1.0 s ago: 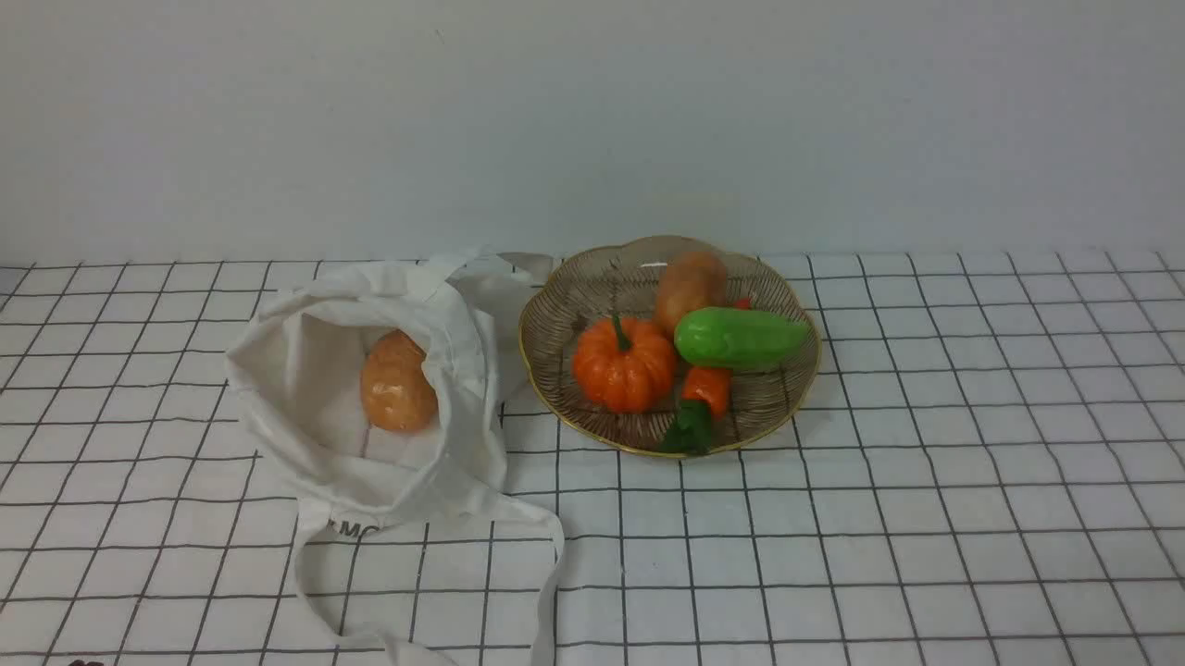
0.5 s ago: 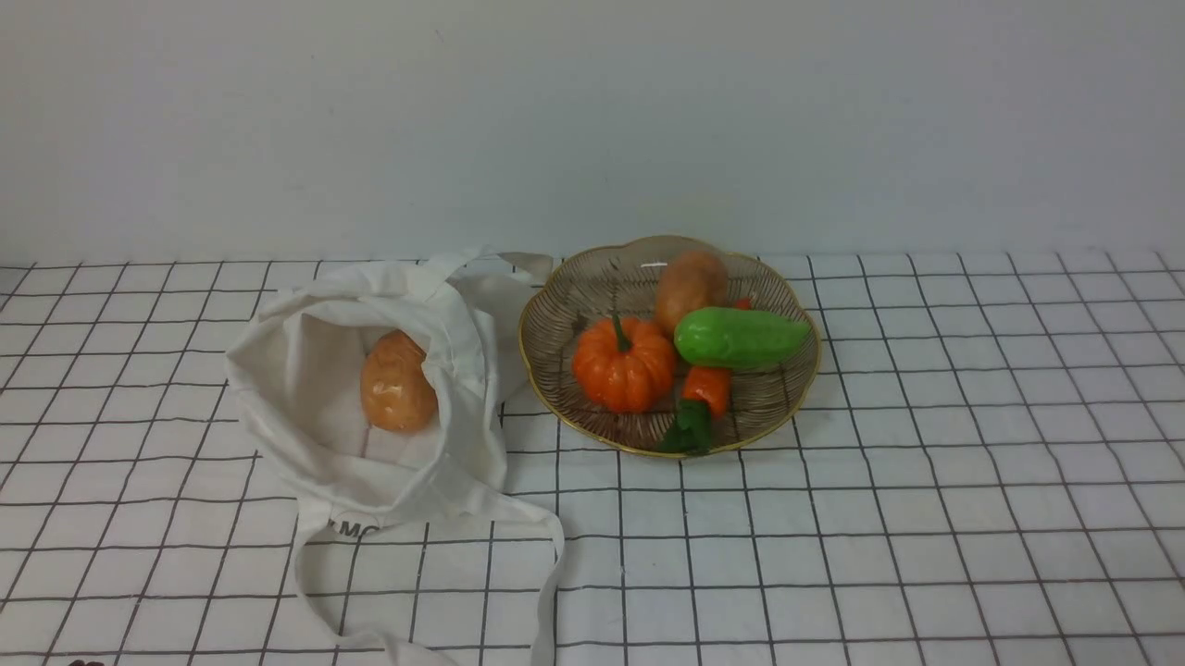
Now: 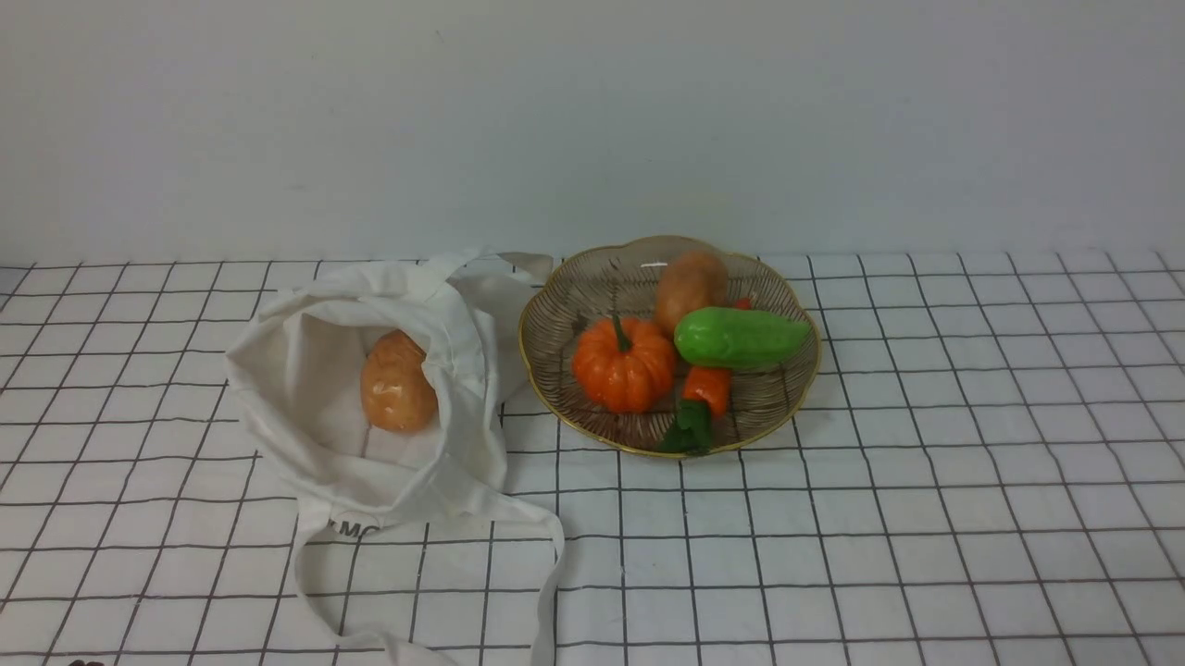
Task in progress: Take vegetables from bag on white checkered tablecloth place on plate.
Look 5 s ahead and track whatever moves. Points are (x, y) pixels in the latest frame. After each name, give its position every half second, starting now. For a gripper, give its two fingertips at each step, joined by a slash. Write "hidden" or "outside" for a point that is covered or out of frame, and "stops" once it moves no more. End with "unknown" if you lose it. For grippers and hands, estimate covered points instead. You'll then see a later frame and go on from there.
brown potato: (398, 381) (398, 381) (398, 381) (398, 381) (398, 381) (398, 381) (398, 381) (398, 381) (402, 385) (386, 399) (321, 364)
robot's left gripper: outside outside outside (206, 652)/(206, 652) (243, 542)/(243, 542) (340, 459)/(340, 459) (345, 408)/(347, 408) (362, 370)/(413, 376) (368, 372)/(431, 383) (365, 381)/(417, 390) (278, 356)/(341, 367)

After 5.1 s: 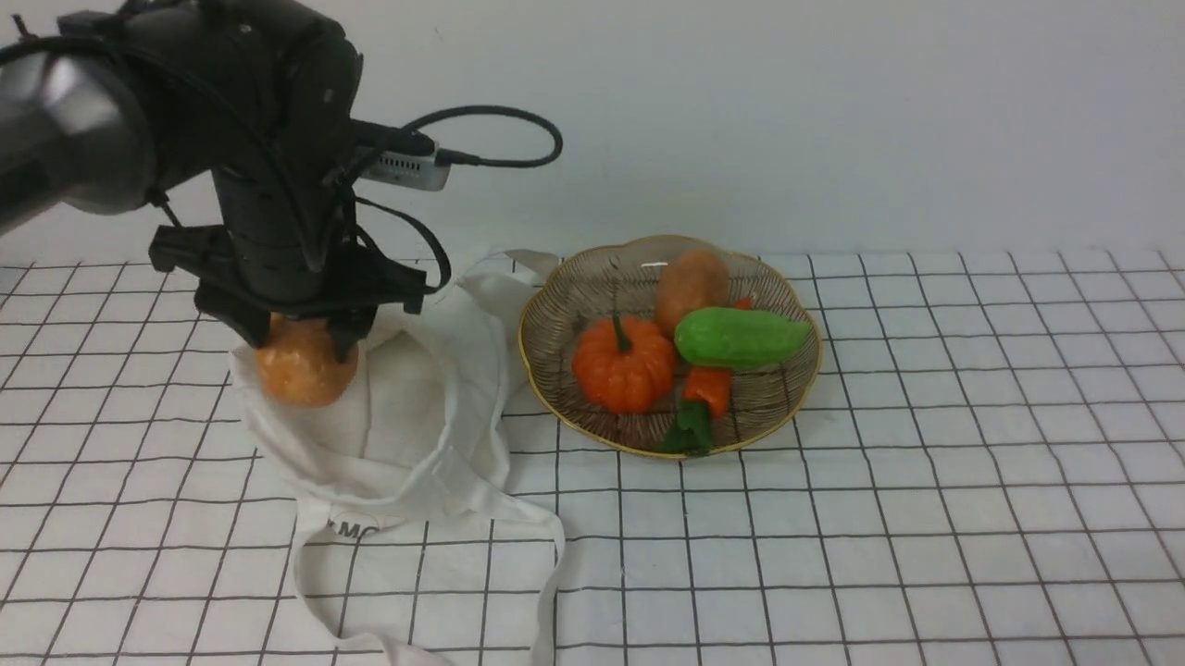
brown potato: (305, 355) (401, 339) (496, 323) (591, 307) stops
green cucumber: (741, 339) (744, 342) (748, 346) (752, 350) (759, 370) stops
robot's left gripper: (271, 336)/(337, 348) (523, 223)/(584, 233) (603, 254)/(654, 260) (581, 265)/(662, 277) (629, 41)/(629, 41) (347, 457)/(347, 457) (305, 566)/(305, 566) (290, 624)/(290, 624) (74, 653)/(74, 653) outside outside

